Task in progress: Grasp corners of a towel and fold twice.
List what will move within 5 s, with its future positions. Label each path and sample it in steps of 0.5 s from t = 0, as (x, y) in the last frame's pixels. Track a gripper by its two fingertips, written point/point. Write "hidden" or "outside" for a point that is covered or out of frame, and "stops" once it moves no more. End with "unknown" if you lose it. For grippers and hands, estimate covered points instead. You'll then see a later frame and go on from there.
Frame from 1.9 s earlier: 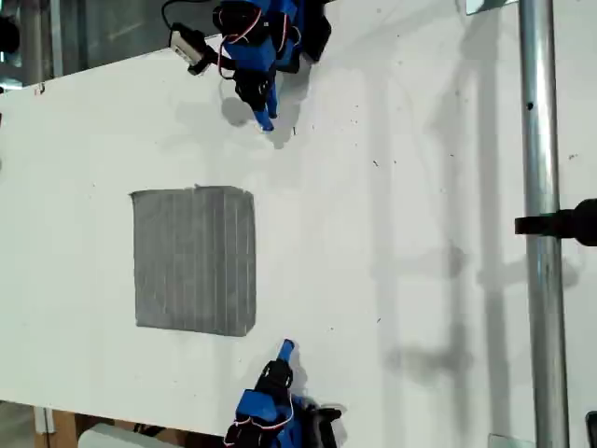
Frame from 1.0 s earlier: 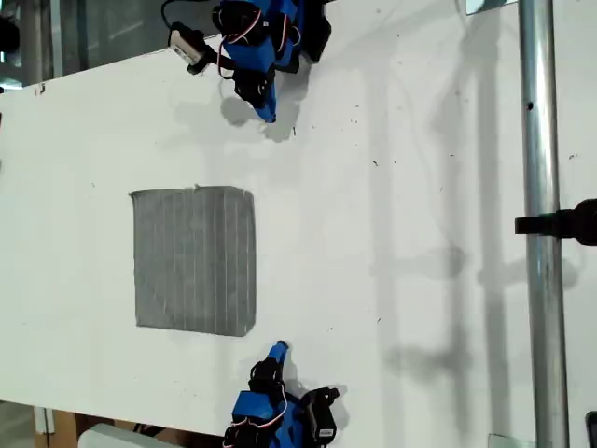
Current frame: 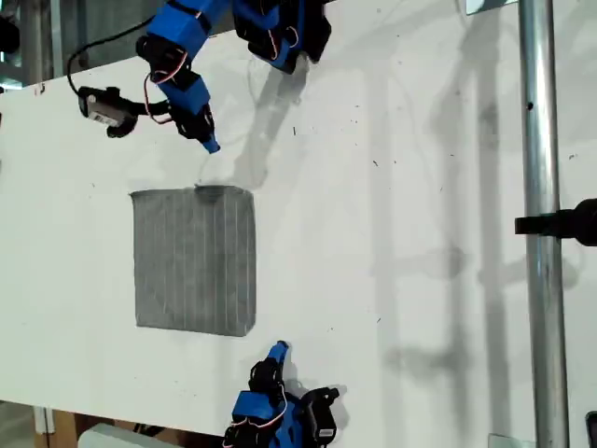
gray striped towel: (194, 259) (194, 259) (194, 259) (193, 259) (193, 259) (193, 259) (193, 259) (193, 258) (193, 256) (218, 252) (240, 248)
robot's left gripper: (284, 344)/(284, 344) (284, 345)/(284, 345) (285, 346)/(285, 346) (274, 350)/(274, 350) (224, 343)/(224, 342) (187, 332)/(195, 311) (211, 323)/(221, 304) (237, 312)/(245, 294) (239, 315)/(240, 313) (246, 306)/(247, 305) (260, 319)/(261, 318)
robot's right gripper: (213, 148)/(213, 148) (213, 178)/(198, 153) (230, 191)/(217, 172) (230, 195)/(230, 195) (230, 196)/(230, 196) (232, 196)/(231, 195) (232, 196)/(231, 196) (232, 195)/(232, 195) (232, 195)/(232, 195) (252, 184)/(252, 183) (259, 182)/(258, 182)

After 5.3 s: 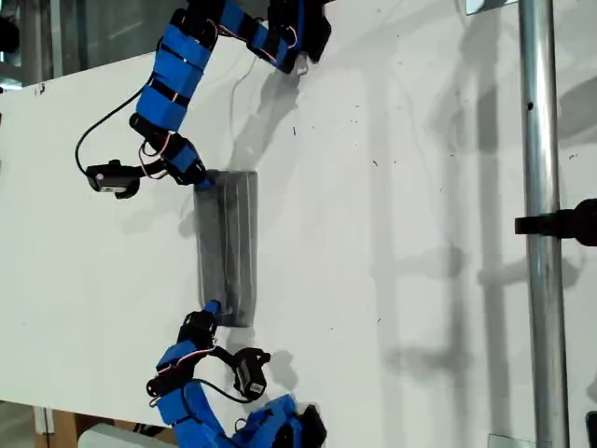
gray striped towel: (227, 247) (217, 246) (216, 246) (217, 248) (219, 254) (220, 261) (235, 218) (249, 202) (261, 194) stops
robot's left gripper: (217, 309)/(218, 308) (203, 306)/(203, 305) (227, 305)/(227, 304) (215, 326)/(218, 306) (247, 342)/(249, 329) (261, 343)/(261, 336) (262, 343)/(263, 337) (265, 342)/(266, 338) (267, 341)/(268, 337) (271, 339)/(272, 334) (280, 336)/(280, 335)
robot's right gripper: (206, 180)/(206, 180) (208, 180)/(208, 179) (223, 180)/(223, 180) (207, 153)/(203, 128) (206, 141)/(211, 111) (216, 190)/(224, 166) (224, 160)/(224, 159) (225, 145)/(225, 144) (240, 209)/(241, 201) (214, 186)/(215, 183) (263, 120)/(263, 120)

